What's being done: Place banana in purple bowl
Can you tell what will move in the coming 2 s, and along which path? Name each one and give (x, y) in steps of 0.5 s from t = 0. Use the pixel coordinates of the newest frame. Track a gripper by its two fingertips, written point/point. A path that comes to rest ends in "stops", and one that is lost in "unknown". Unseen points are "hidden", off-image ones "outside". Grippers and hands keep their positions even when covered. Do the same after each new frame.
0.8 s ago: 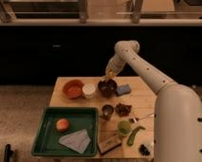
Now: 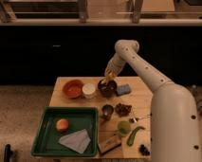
yellow banana: (109, 78) (109, 80) (108, 83) (108, 85) (109, 85)
robot's right gripper: (108, 76)/(107, 76) (108, 79)/(105, 77) (113, 83)/(101, 76) (116, 85)/(100, 75) (117, 84)/(101, 74)

